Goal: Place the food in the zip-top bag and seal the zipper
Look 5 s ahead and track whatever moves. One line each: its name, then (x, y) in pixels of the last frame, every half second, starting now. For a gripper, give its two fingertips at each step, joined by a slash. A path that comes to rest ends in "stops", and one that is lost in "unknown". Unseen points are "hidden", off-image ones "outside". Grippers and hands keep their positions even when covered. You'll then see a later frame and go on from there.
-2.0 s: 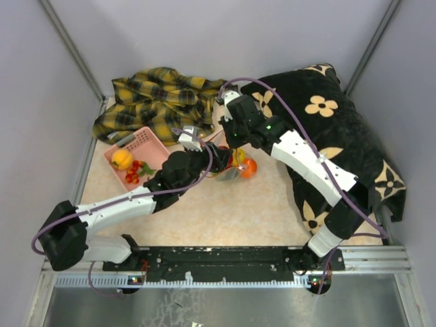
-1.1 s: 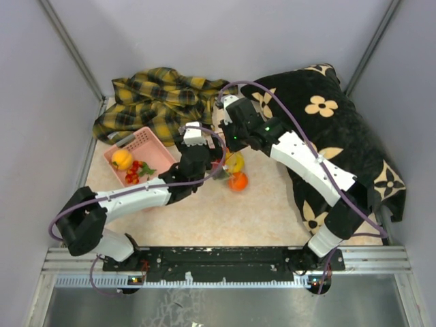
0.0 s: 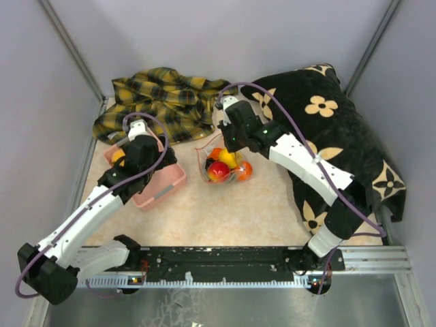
bunch of small red fruits with green leaves: hidden (138, 172) (138, 172) (139, 172) (140, 172) (143, 163) (150, 151) (174, 150) (201, 153) (217, 154) (217, 150)
yellow-orange peach with leaf: (122, 159) hidden hidden hidden hidden hidden hidden (137, 152) (135, 154) stops
robot's left gripper: (150, 158)/(172, 151) (135, 172)/(154, 160) (136, 176)/(152, 165) (141, 171)/(149, 165) (149, 169)/(149, 169) (151, 164)/(151, 164) (152, 158)/(152, 158) (177, 159)/(177, 159) (204, 168)/(204, 168) (217, 168)/(217, 168) (217, 150)/(217, 150)

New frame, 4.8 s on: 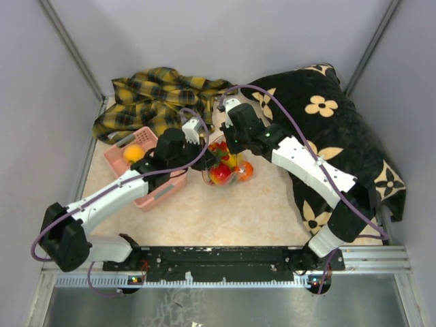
clear zip-top bag with red zipper: (227, 163) (224, 162) (225, 162) (227, 162) (224, 158) (219, 153) (223, 157) (227, 157) stops
red apple: (220, 173) (215, 165) (218, 168) (222, 172) (222, 168) (224, 162) (229, 167) (230, 167) stops
bunch of small red fruits with green leaves: (219, 152) (215, 147) (214, 152) (212, 159) (210, 153) (207, 145) (214, 152) (217, 155) (216, 159) stops
orange tangerine: (244, 170) (241, 176) (243, 173) (246, 167) (238, 170) (223, 174) (234, 180) (245, 175) (245, 173) stops
robot's left gripper: (219, 159)/(219, 159) (209, 151)/(209, 151) (201, 149)/(213, 148) (194, 172)/(206, 170) (202, 171)/(202, 171) (197, 140)/(197, 140) (199, 151)/(199, 151) (189, 150)/(198, 150) (147, 145)/(165, 140) (129, 154)/(150, 147) (123, 149)/(144, 143)
robot's right gripper: (228, 145)/(228, 145) (227, 146)/(227, 146) (226, 146)/(227, 146) (226, 146)/(227, 146) (227, 145)/(228, 145) (245, 141)/(245, 141) (240, 142)/(240, 142) (237, 140)/(238, 140) (235, 140)/(236, 140) stops

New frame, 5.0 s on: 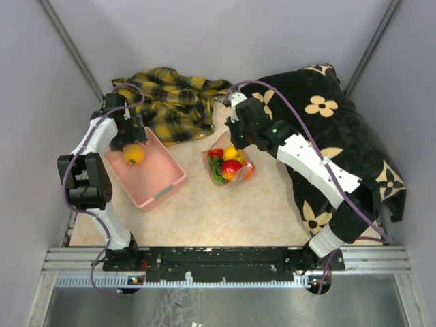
yellow-orange peach with leaf: (134, 154) (138, 153) (140, 153) (151, 152) (175, 145) (209, 146) (215, 147) (218, 146) (218, 149) (218, 153) (216, 155)
robot's left gripper: (124, 150)/(144, 144) (129, 159)/(148, 153) (133, 159)/(150, 153) (141, 153)/(158, 146) (172, 153)/(189, 150) (205, 152)/(220, 155) (215, 153)/(234, 158) (209, 147)/(231, 152) (203, 145)/(226, 149) (199, 162)/(216, 163) (207, 171)/(207, 171)

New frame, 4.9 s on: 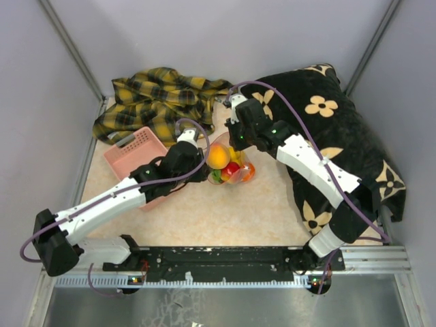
clear zip-top bag with red zipper: (230, 160) (223, 159) (219, 159) (215, 160) (212, 159) (209, 156) (205, 145) (207, 152) (209, 160) stops
red apple: (230, 172) (226, 171) (223, 172) (220, 171) (218, 170) (217, 167) (216, 157) (218, 164) (220, 171) (220, 172) (224, 172)
bunch of small red fruits with green leaves: (217, 168) (212, 165) (208, 165) (206, 167) (203, 168) (202, 166) (198, 158) (200, 164) (202, 170) (201, 171) (205, 173)
yellow-orange peach with leaf: (217, 156) (212, 153) (208, 152) (204, 153) (202, 151) (203, 147) (203, 137) (204, 144) (205, 152) (204, 153) (206, 157)
yellow lemon: (234, 156) (228, 156) (224, 157) (221, 158) (217, 159) (217, 159) (215, 149) hidden hidden (218, 161) (219, 161)
orange tangerine: (245, 172) (237, 175) (234, 177) (231, 179) (226, 180) (223, 178) (219, 170) (220, 177) (222, 185) (222, 185) (228, 183)
robot's left gripper: (207, 170)/(210, 170) (205, 160)/(205, 160) (199, 166)/(199, 166) (195, 161)/(195, 161) (194, 156)/(194, 156) (194, 156)/(194, 156) (186, 138)/(186, 138) (185, 148)/(185, 148) (188, 149)/(188, 149) (190, 151)/(190, 151) (185, 147)/(190, 148)
robot's right gripper: (231, 143)/(231, 142) (233, 136)/(234, 136) (228, 137)/(232, 135) (234, 149)/(246, 140) (239, 172)/(249, 159) (230, 165)/(234, 159) (232, 148)/(233, 147) (233, 155)/(234, 155) (233, 163)/(234, 161) (229, 170)/(232, 163) (230, 162)/(230, 161)

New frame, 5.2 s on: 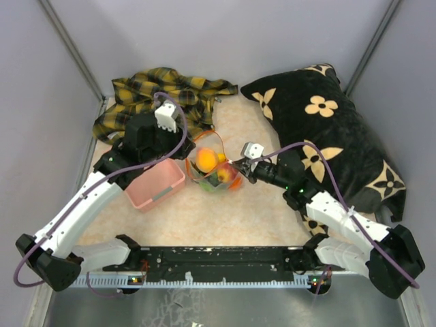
clear zip-top bag with red zipper: (212, 163) (214, 165) (213, 166) (214, 166) (215, 167) (215, 167) (217, 168) (220, 174) (218, 177) (221, 177) (227, 179)
red apple: (227, 172) (227, 174) (227, 176) (228, 177) (230, 177) (230, 177) (231, 178) (230, 176) (229, 178) (234, 175) (242, 174)
bunch of small red fruits with green leaves: (206, 175) (208, 177) (208, 178) (209, 178) (210, 179) (210, 179) (212, 180) (212, 182) (211, 183) (214, 184) (223, 187)
yellow-orange peach with leaf: (206, 159) (208, 162) (208, 164) (209, 164) (210, 165) (209, 165) (211, 166) (210, 166) (209, 168) (210, 169) (217, 173)
yellow lemon: (219, 160) (220, 162) (219, 162) hidden hidden hidden hidden hidden hidden hidden (232, 171)
orange tangerine: (232, 181) (234, 183) (234, 184) (235, 185) (237, 186) (237, 186) (239, 187) (240, 185) (238, 188) (243, 184) (248, 185)
robot's left gripper: (185, 141)/(195, 145) (207, 135)/(215, 156) (229, 154)/(228, 171) (235, 164)/(234, 171) (232, 166)/(232, 168) (234, 164)/(233, 169) (233, 167)/(233, 167) (223, 162)/(223, 162) (224, 166)/(224, 166) (222, 163)/(222, 163) (210, 163)/(210, 163)
robot's right gripper: (230, 163)/(231, 163) (231, 164)/(231, 164) (231, 167)/(231, 167) (230, 168)/(231, 167) (232, 167)/(232, 167) (232, 167)/(232, 167) (234, 167)/(234, 167) (235, 167)/(236, 165) (226, 167)/(228, 160) (233, 160)/(233, 160) (250, 158)/(250, 158)

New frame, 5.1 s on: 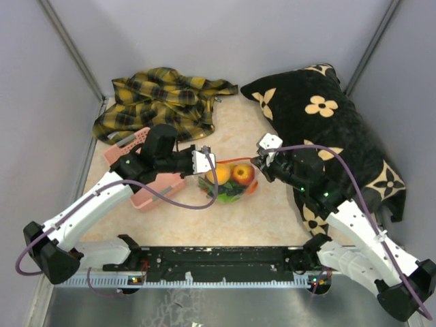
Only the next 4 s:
clear zip-top bag with red zipper: (228, 179) (233, 179) (231, 185) (232, 185) (235, 185) stops
red apple: (243, 174) (247, 177) (246, 185) (247, 185) (250, 184) stops
yellow-orange peach with leaf: (218, 173) (225, 174) (225, 179) (225, 178) (228, 179) (231, 181) stops
yellow lemon: (232, 171) (239, 168) hidden hidden hidden (245, 176) stops
robot's left gripper: (208, 163)/(208, 163) (205, 165)/(205, 165) (211, 171)/(211, 171) (211, 170)/(211, 170) (208, 165)/(208, 165) (204, 163)/(205, 169) (200, 154)/(209, 171) (141, 146)/(166, 150) (104, 159)/(128, 155)
robot's right gripper: (252, 159)/(253, 158) (251, 165)/(257, 158) (221, 174)/(224, 162) (219, 169)/(219, 168) (233, 164)/(233, 163) (238, 162)/(246, 150) (266, 153)/(288, 144) (309, 149)/(336, 153) (321, 154)/(347, 160)

